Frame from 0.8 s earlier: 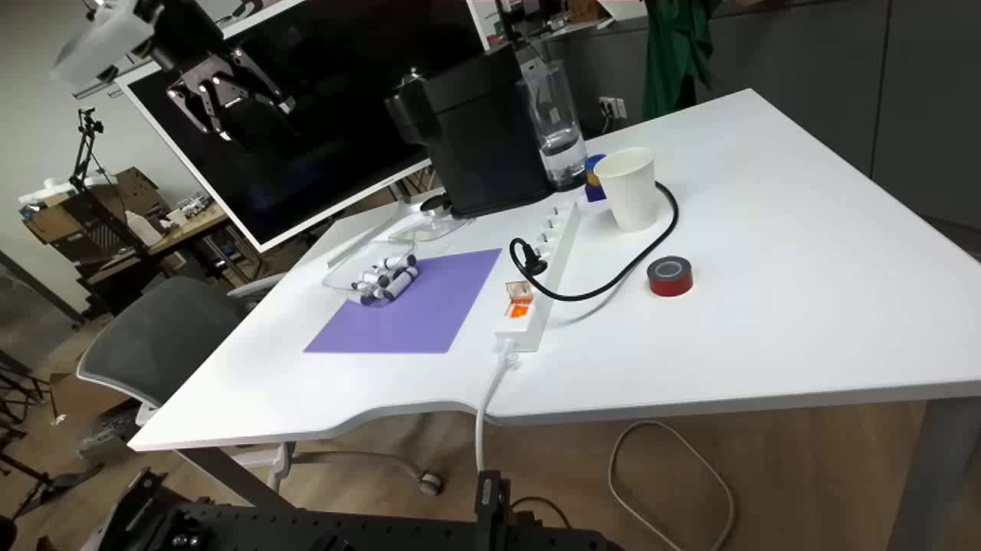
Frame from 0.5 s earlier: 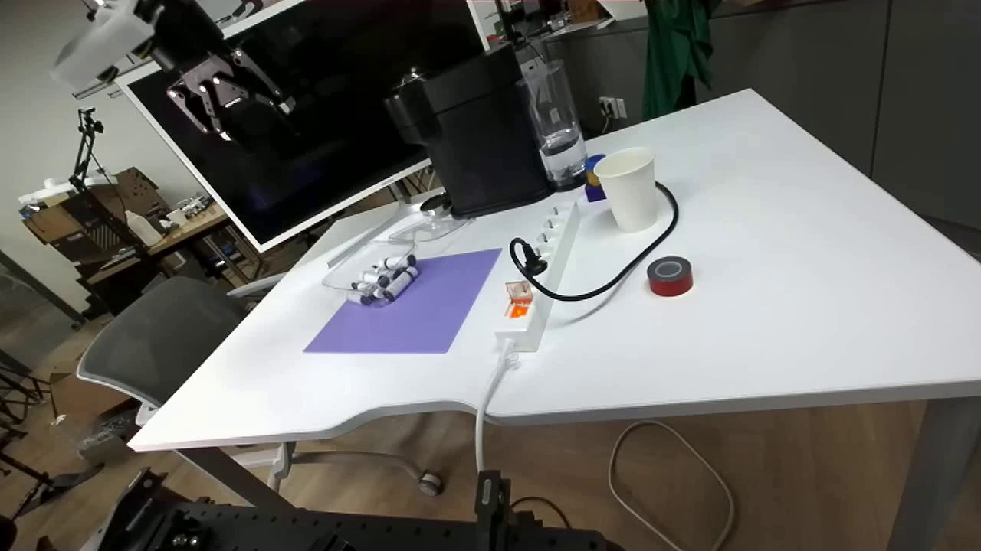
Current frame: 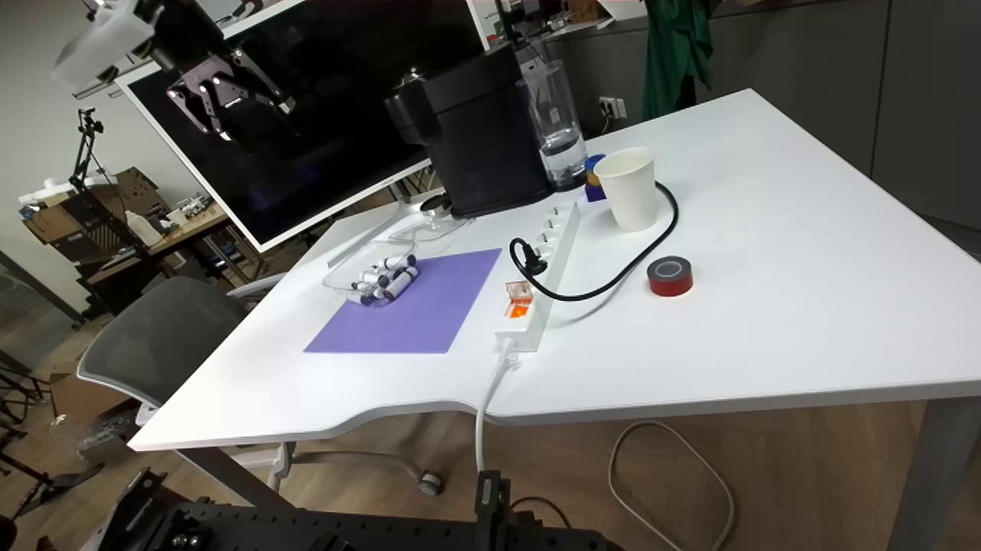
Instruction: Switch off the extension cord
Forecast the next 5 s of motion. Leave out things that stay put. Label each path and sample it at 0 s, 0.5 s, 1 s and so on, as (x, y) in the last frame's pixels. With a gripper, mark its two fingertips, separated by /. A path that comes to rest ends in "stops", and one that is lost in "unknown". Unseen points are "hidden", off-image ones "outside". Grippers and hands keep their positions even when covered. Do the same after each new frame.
gripper: (301, 129)/(257, 149) (331, 141)/(286, 161) (432, 196)/(383, 212) (489, 249)/(436, 265) (483, 253)/(437, 268) (479, 274)/(459, 280) (492, 290)/(491, 290) (495, 296)/(495, 296) (500, 297)/(500, 297) (515, 298)/(514, 298) (516, 301)/(516, 301)

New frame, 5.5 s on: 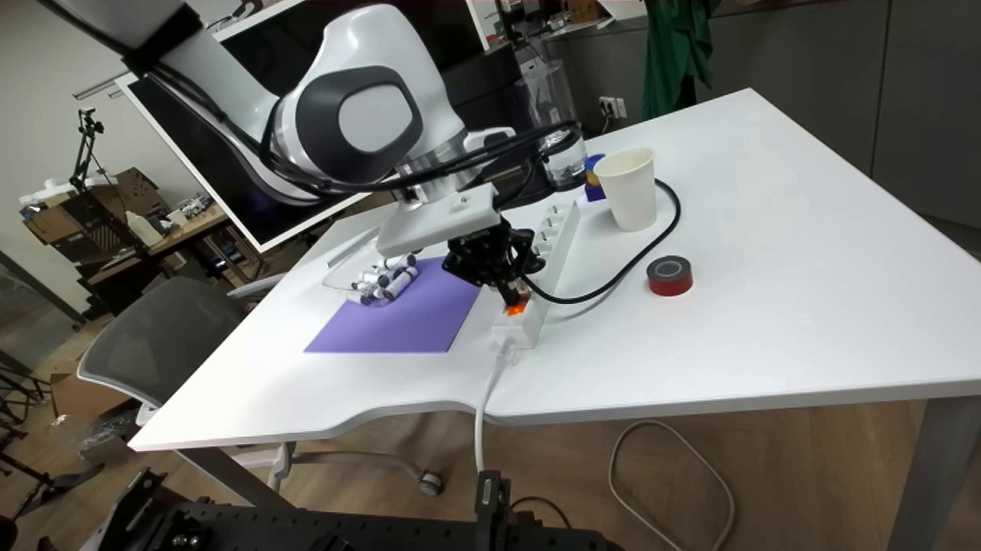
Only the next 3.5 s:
gripper: (517, 301)/(516, 301) (516, 301)/(516, 301) (512, 308)/(511, 308) (513, 310)/(513, 310) (513, 311)/(513, 311) (505, 301)/(504, 301) (472, 260)/(451, 267) (463, 240)/(414, 255)

